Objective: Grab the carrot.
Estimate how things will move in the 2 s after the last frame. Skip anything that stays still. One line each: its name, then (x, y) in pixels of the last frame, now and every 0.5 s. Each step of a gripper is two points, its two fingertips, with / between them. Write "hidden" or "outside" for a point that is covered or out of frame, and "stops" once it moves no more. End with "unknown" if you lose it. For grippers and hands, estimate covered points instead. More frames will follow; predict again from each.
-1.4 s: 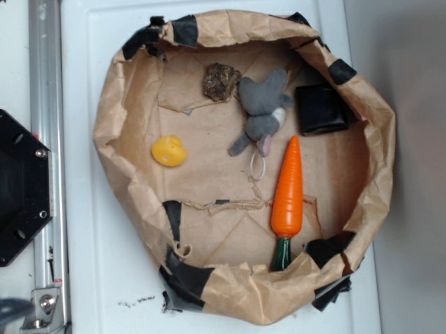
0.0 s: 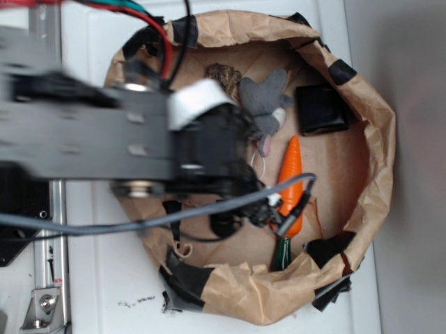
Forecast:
orange toy carrot: (288, 202) (282, 206) (277, 209) (244, 211) (255, 141)
black robot gripper: (240, 132)/(244, 195) (254, 163)/(267, 205) (268, 194)/(290, 216) (247, 194)/(261, 221) (264, 118)/(277, 156)

